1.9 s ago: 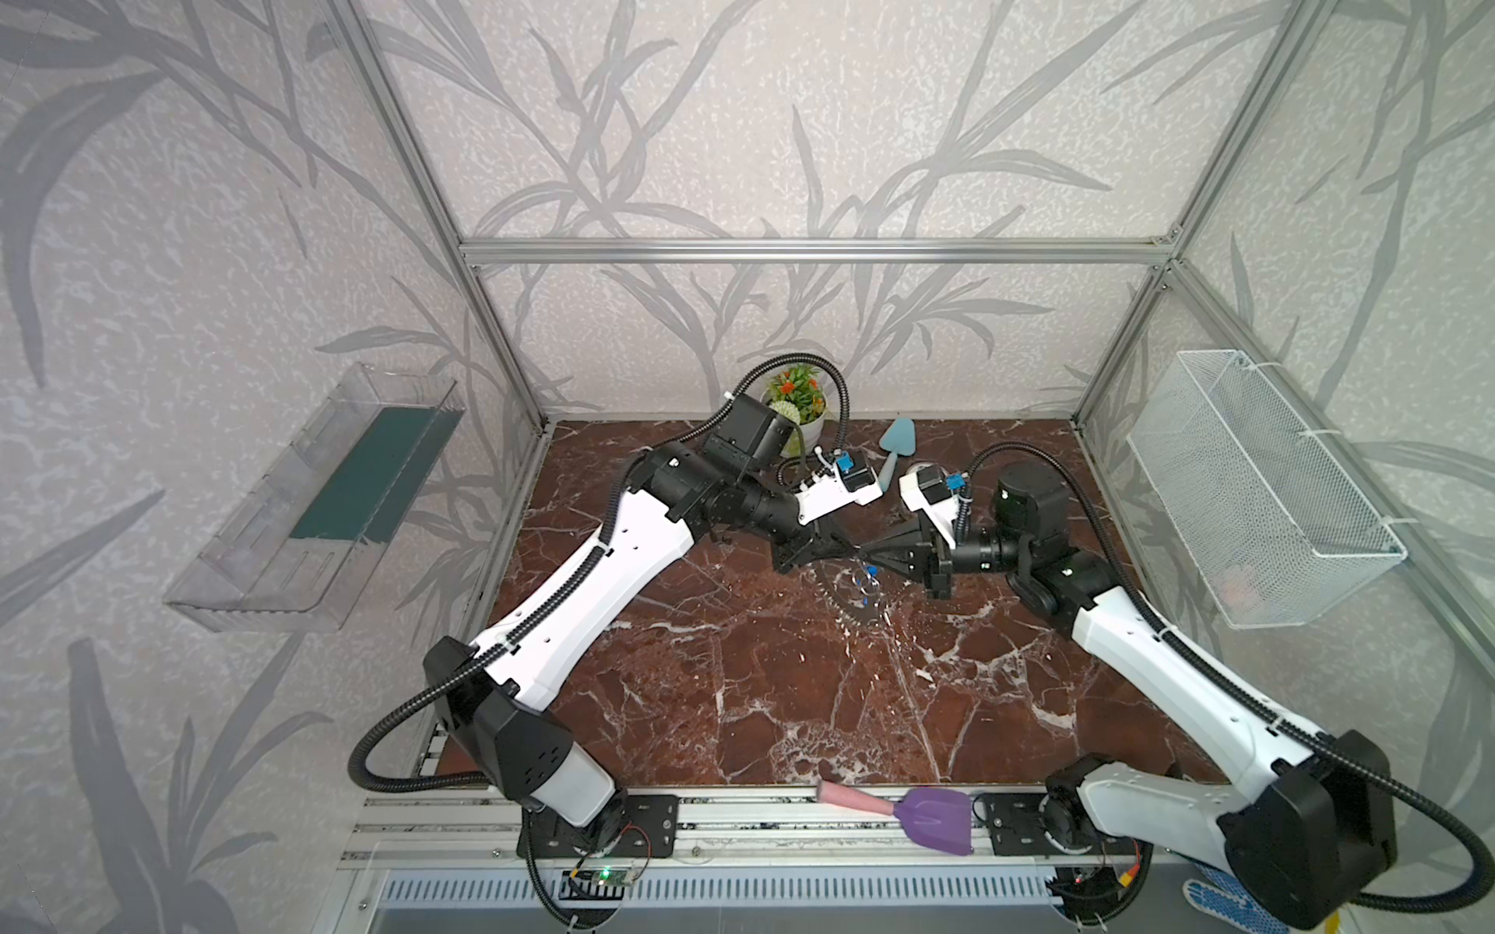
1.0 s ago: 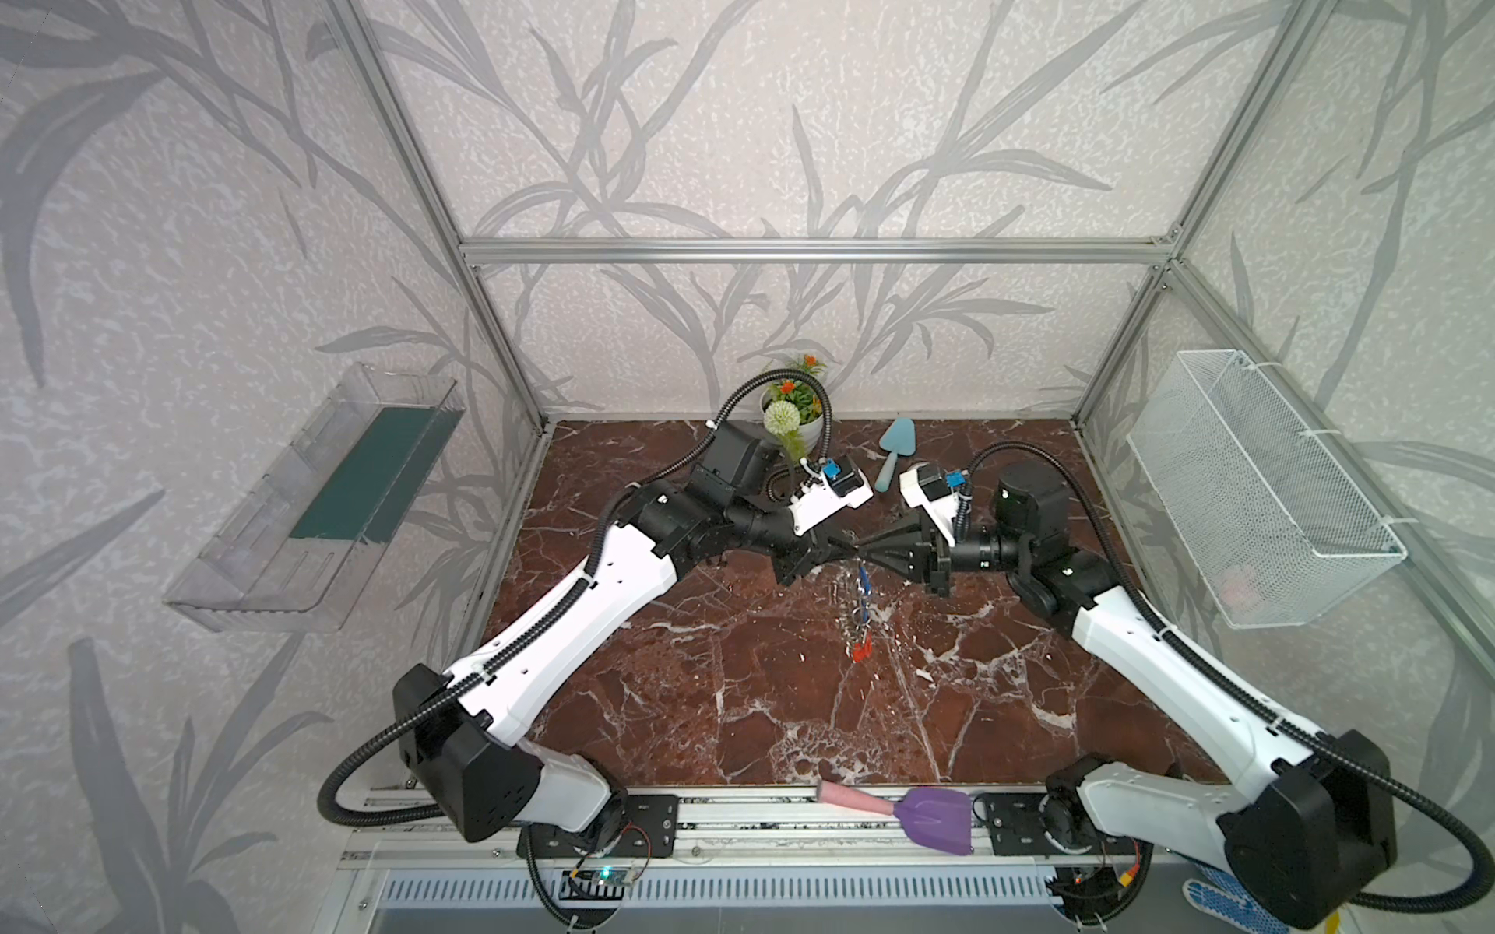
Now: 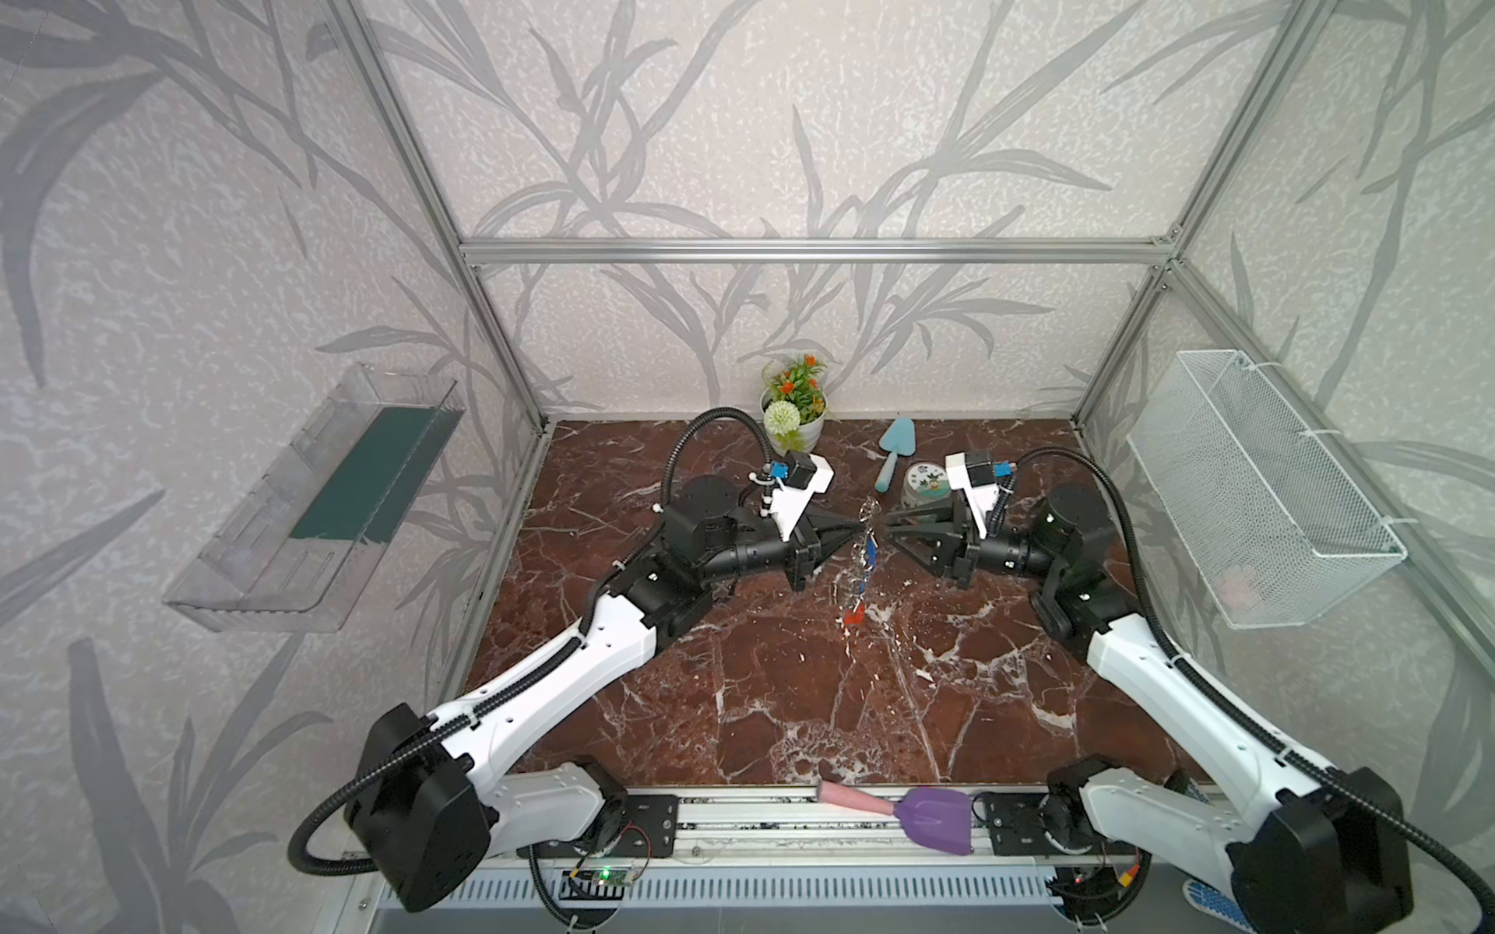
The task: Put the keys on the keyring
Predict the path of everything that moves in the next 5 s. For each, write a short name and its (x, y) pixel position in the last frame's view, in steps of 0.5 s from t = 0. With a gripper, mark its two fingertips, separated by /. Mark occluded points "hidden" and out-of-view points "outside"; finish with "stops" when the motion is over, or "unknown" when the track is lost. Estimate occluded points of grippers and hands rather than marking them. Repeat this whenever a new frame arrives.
right gripper: (883, 521)/(888, 537) (874, 516)/(876, 528) (873, 515)/(878, 533) (874, 523)/(878, 544) (871, 528)/(872, 549) (868, 536)/(869, 550) stops

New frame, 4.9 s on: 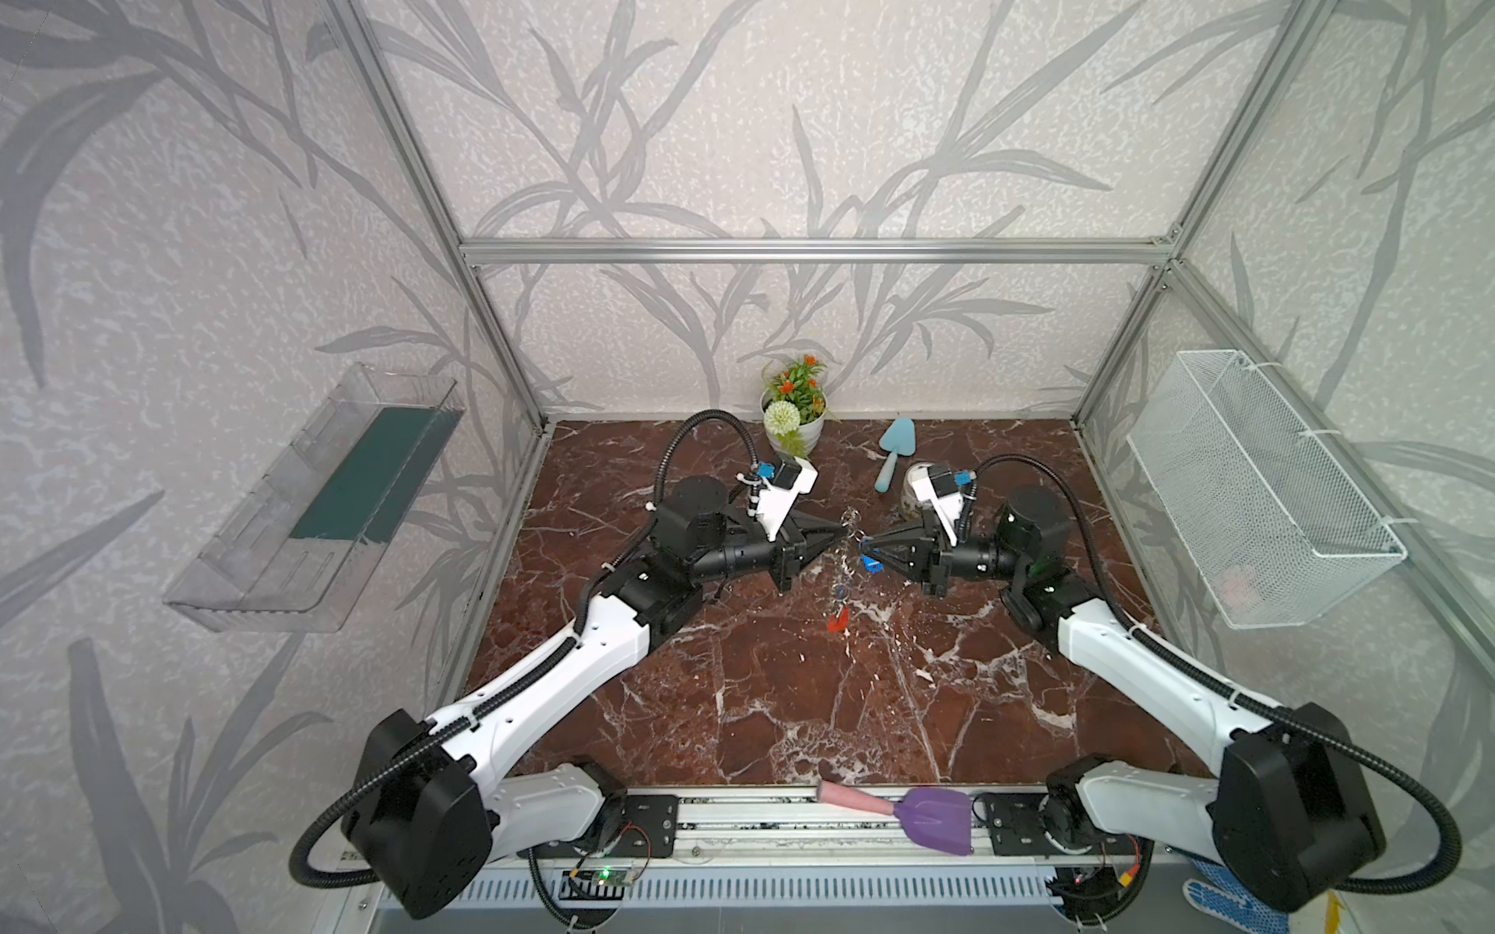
large metal keyring disc: (846, 574) (846, 574) (851, 571) (864, 565) (885, 570) (852, 586) (832, 586) (820, 586) stops
red-headed key: (839, 621) (843, 623) (851, 620) (866, 614) (888, 614) (872, 614) (863, 632) stops
blue-headed key: (869, 563) (871, 565) (867, 560) (870, 557) (890, 571) (857, 594) (838, 601) (827, 605) stops
blue-headed key: (841, 595) (843, 595) (851, 592) (866, 588) (884, 587) (843, 597) (807, 606) (785, 612) stops
left gripper: (848, 528)/(846, 535) (848, 528)/(846, 535) (852, 523)/(849, 530) (863, 520)/(860, 527) (877, 533)/(875, 540) (828, 565)/(823, 572) (728, 530)/(706, 537) (654, 522)/(619, 527) (643, 542)/(604, 543) stops
right gripper: (860, 544)/(862, 551) (860, 544)/(862, 551) (888, 525)/(880, 543) (917, 511)/(898, 537) (941, 524)/(920, 540) (947, 529)/(921, 544) (989, 524)/(960, 527) (1021, 537)/(990, 536) (1021, 559)/(988, 563) (1005, 554)/(969, 553) (1000, 551)/(963, 549)

